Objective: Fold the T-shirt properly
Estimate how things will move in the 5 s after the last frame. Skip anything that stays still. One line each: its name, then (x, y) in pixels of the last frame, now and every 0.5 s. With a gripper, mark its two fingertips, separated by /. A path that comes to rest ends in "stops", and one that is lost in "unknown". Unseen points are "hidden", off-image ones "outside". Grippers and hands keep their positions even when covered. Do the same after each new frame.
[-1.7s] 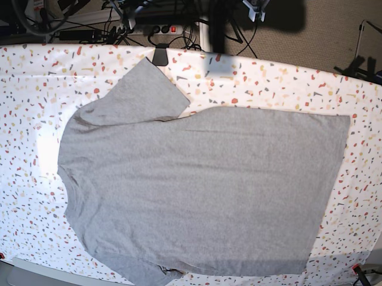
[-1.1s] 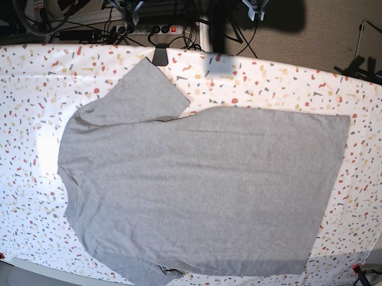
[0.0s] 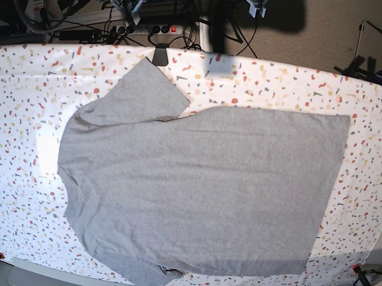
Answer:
robot's left gripper: outside outside (269, 14)/(264, 11) (310, 67)/(302, 59) (338, 127)/(328, 112) (350, 132)/(344, 118) (334, 130)/(330, 117) (331, 120)/(330, 115) (336, 123)/(332, 113) (350, 122)/(345, 112) (340, 125)/(335, 115)
robot's right gripper: (151, 3)/(148, 4) outside outside/(120, 2) (108, 37)/(103, 41) (105, 53)/(90, 70) (105, 53)/(90, 71) (101, 51)/(86, 68) (101, 51)/(86, 68) (101, 51)/(86, 68) (101, 51)/(86, 68) (99, 56)/(84, 73)

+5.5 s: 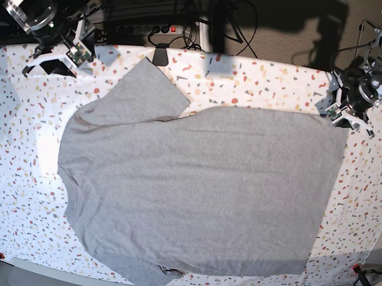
grey T-shirt: (196, 182) (196, 182) (196, 182) (196, 182) (196, 182) (196, 182) (196, 182) (192, 174) (192, 158) (194, 155) (195, 171)
robot's left gripper: (336, 122)/(331, 112) (336, 118)/(332, 109) (330, 109)/(330, 108) (329, 109)/(329, 108) (329, 109)/(329, 108) (330, 108)/(330, 107) (328, 109)/(328, 108) (323, 109)/(323, 109) (346, 93)/(345, 92) (351, 87)/(351, 86) (365, 123)/(364, 122)
robot's right gripper: (99, 56)/(84, 73) (99, 56)/(84, 73) (95, 64)/(82, 82) (107, 74)/(99, 92) (111, 91)/(105, 108) (119, 91)/(116, 107) (117, 103)/(117, 105) (94, 101)/(94, 102) (106, 61)/(105, 63) (112, 54)/(112, 55) (115, 109)/(114, 110)

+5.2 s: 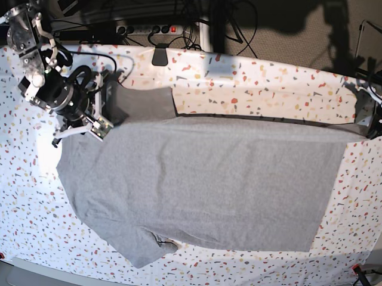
robot's left gripper: (371, 135)/(371, 135) (352, 137)/(352, 136) (342, 151)/(342, 151) (337, 160)/(337, 160) (357, 163)/(348, 157) (347, 137)/(341, 126) (332, 133)/(326, 121) (332, 123)/(332, 122) (322, 124)/(322, 123) stops
robot's right gripper: (112, 126)/(111, 127) (106, 133)/(106, 134) (106, 145)/(105, 146) (102, 148)/(101, 148) (97, 144)/(90, 152) (94, 138)/(87, 146) (95, 130)/(89, 139) (102, 108)/(96, 117) (91, 96)/(86, 105) (89, 91)/(84, 100) (91, 88)/(85, 96)

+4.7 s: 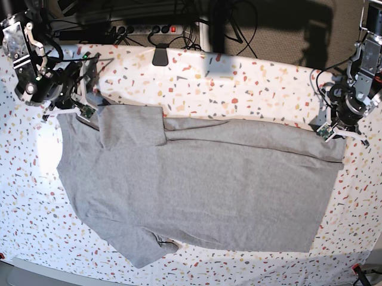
grey T-shirt: (195, 181) (195, 181) (195, 176) (195, 162) (195, 148) (195, 144) stops
robot's left gripper: (322, 124)/(322, 123) (322, 124)/(322, 123) (324, 124)/(323, 123) (338, 102)/(338, 102) (343, 94)/(343, 93) (346, 92)/(339, 81) (364, 146)/(354, 136) (359, 196)/(349, 195) (344, 208)/(335, 209) (338, 180)/(329, 180) (327, 178)/(326, 178)
robot's right gripper: (94, 88)/(89, 96) (87, 93)/(82, 101) (83, 97)/(82, 98) (75, 74)/(75, 75) (75, 52)/(75, 53) (74, 50)/(71, 56) (72, 110)/(67, 115) (84, 150)/(79, 153) (101, 154)/(97, 157) (105, 147)/(100, 151) (105, 151)/(100, 154)

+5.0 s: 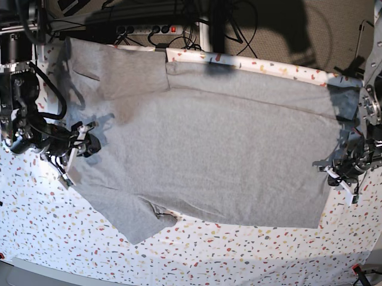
grey T-shirt: (195, 141) (195, 141) (195, 141) (195, 141) (195, 141) (195, 141) (194, 141) (193, 144) (194, 147) (200, 139) (200, 130)
robot's left gripper: (327, 178)/(326, 178) (329, 180)/(329, 180) (330, 181)/(330, 181) (330, 181)/(330, 181) (330, 180)/(330, 180) (330, 180)/(330, 180) (330, 179)/(330, 179) (329, 187)/(329, 187) (325, 195)/(325, 195) (351, 179)/(351, 179) (350, 171)/(350, 171)
robot's right gripper: (104, 153)/(100, 156) (98, 193)/(82, 200) (97, 184)/(82, 186) (104, 175)/(98, 177) (89, 185)/(75, 187) (78, 176)/(64, 178) (77, 167)/(70, 169) (76, 176)/(75, 176) (76, 191)/(75, 192) (81, 166)/(80, 166) (67, 155)/(66, 155)

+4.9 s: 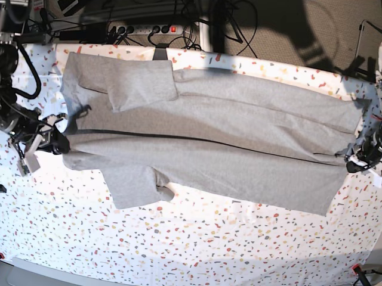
grey T-shirt: (200, 130) (200, 128) (199, 121) (199, 115) (199, 115) (199, 115) (199, 115) (199, 115) (200, 115) (202, 114) (207, 111)
robot's left gripper: (349, 170)/(349, 170) (350, 181)/(350, 181) (367, 163)/(367, 163) (366, 134)/(366, 134) (371, 128)/(358, 124) (378, 144)/(365, 143) (358, 163)/(344, 164) (357, 162)/(343, 162) stops
robot's right gripper: (68, 156)/(67, 157) (67, 148)/(66, 149) (66, 138)/(65, 139) (60, 122)/(59, 123) (71, 120)/(52, 129) (93, 155)/(76, 162) (124, 181)/(109, 185) (124, 176)/(109, 179) (121, 167)/(120, 168) (124, 189)/(124, 190) (174, 124)/(173, 125)

